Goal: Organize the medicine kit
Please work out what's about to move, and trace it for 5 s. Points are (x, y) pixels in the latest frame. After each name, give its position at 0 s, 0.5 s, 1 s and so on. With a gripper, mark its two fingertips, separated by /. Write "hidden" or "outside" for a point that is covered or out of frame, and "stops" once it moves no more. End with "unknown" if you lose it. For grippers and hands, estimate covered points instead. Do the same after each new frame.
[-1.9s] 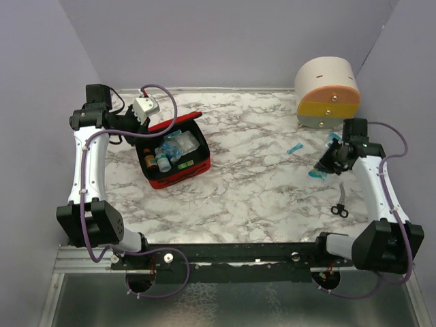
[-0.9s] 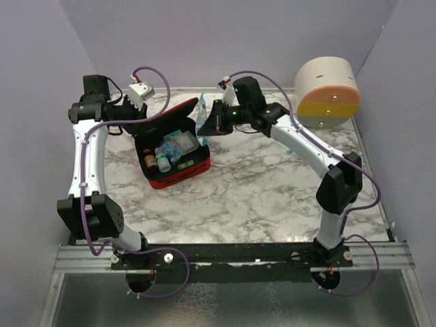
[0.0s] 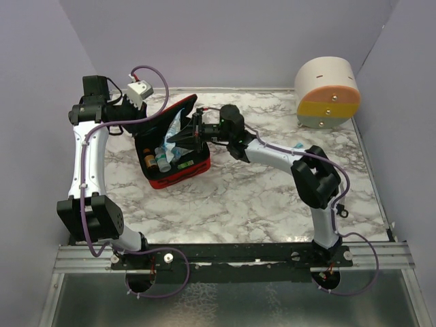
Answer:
long blue and white packet: (174, 134) (164, 131) (161, 129) (164, 133) (169, 134) (166, 129) (163, 126) (161, 126) (163, 124) (167, 119) (169, 114)
robot's right gripper: (168, 143)/(168, 144) (159, 135)/(159, 136) (155, 132)/(155, 133) (158, 137)/(158, 138) (164, 136)/(164, 137) (160, 133)/(160, 134) (156, 130)/(155, 131) (155, 128)/(155, 129) (155, 124)/(155, 125) (161, 121)/(161, 122) (163, 113)/(163, 114)

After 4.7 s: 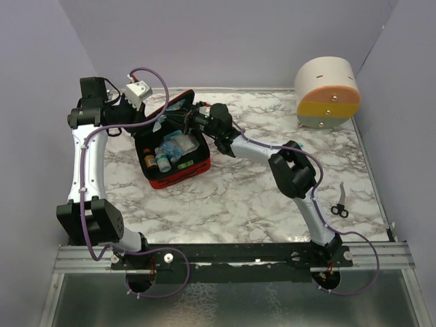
long blue and white packet: (168, 115) (169, 114) (166, 110) (163, 111) (159, 115) (159, 123) (158, 121) (157, 119) (157, 118) (158, 119) (159, 121)
robot's right gripper: (162, 114)/(162, 115) (164, 112)/(163, 113) (160, 105)/(159, 106) (154, 110)/(154, 111) (152, 113)/(152, 117) (153, 122)/(154, 133) (161, 118)/(164, 128) (172, 114)/(174, 117) (166, 109)/(169, 112) (163, 113)/(167, 118) (163, 118)/(163, 118)

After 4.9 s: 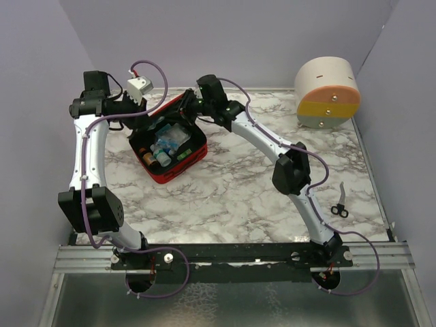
red medicine kit case: (167, 138) (167, 139) (168, 139) (169, 139) (170, 140) (172, 138) (172, 134) (173, 134) (173, 134) (181, 135) (192, 138)
long blue and white packet: (159, 121) (159, 121) (161, 120) (162, 119) (166, 119) (168, 115) (168, 111) (169, 111) (170, 111) (179, 112) (190, 115)
robot's left gripper: (151, 121)/(153, 122) (153, 124)/(154, 125) (155, 126)/(156, 127) (155, 124)/(156, 125) (157, 128)/(158, 129) (156, 117)/(157, 117) (156, 116)/(157, 116) (156, 116)/(157, 117) (156, 117)/(157, 118) (161, 115)/(162, 116) (166, 114)/(167, 115)
robot's right gripper: (162, 117)/(164, 119) (163, 118)/(163, 119) (164, 119)/(164, 119) (165, 113)/(167, 116) (200, 86)/(203, 91) (215, 116)/(220, 118) (216, 131)/(221, 131) (205, 136)/(209, 135) (208, 136)/(209, 136) (221, 152)/(221, 152) (232, 163)/(232, 163)

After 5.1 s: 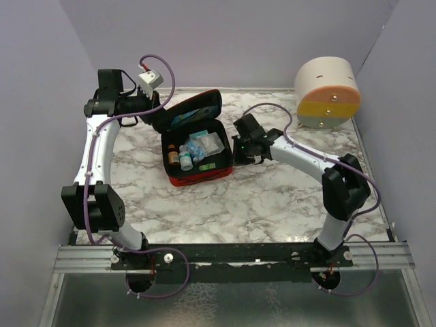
small teal packet: hidden hidden (295, 148) (295, 148) (295, 148) (295, 148) (295, 148) (252, 125) (212, 101) (196, 106) (186, 109)
robot's right gripper: (233, 165)/(234, 165) (246, 161)/(251, 161) (315, 174)/(325, 177) (330, 175)/(340, 181) (290, 143)/(299, 148) (290, 144)/(297, 150) (292, 151)/(293, 152) (250, 127)/(250, 127) (215, 101)/(215, 102) (192, 112)/(193, 112) (187, 119)/(187, 120)

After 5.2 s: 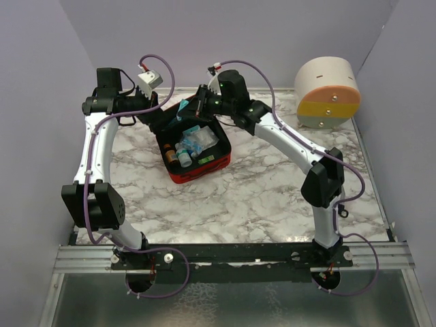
small teal packet: (182, 110) (180, 111) (183, 113) (186, 114) (189, 113) (193, 112) stops
robot's right gripper: (179, 115)/(179, 115) (177, 112)/(177, 113) (191, 113)/(191, 114) (192, 109)/(194, 114) (195, 107)/(197, 113) (209, 101)/(210, 102) (225, 115)/(228, 117) (315, 163)/(319, 167) (332, 192)/(336, 198) (336, 201)/(340, 208) (334, 205)/(339, 213)

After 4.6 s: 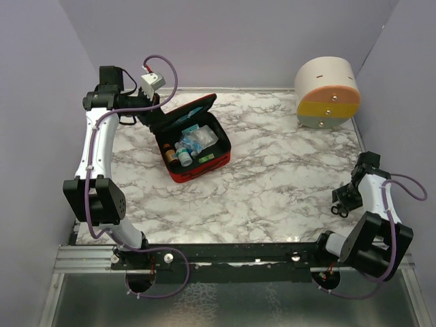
robot's right gripper: (336, 203)/(340, 211) (331, 208)/(335, 216) (329, 210)/(331, 214) (328, 209)/(329, 210) (318, 202)/(318, 202) (325, 192)/(329, 196) (345, 182)/(351, 187) (335, 203)/(342, 209) (338, 199)/(345, 204) (340, 200)/(342, 202) (338, 201)/(340, 202)

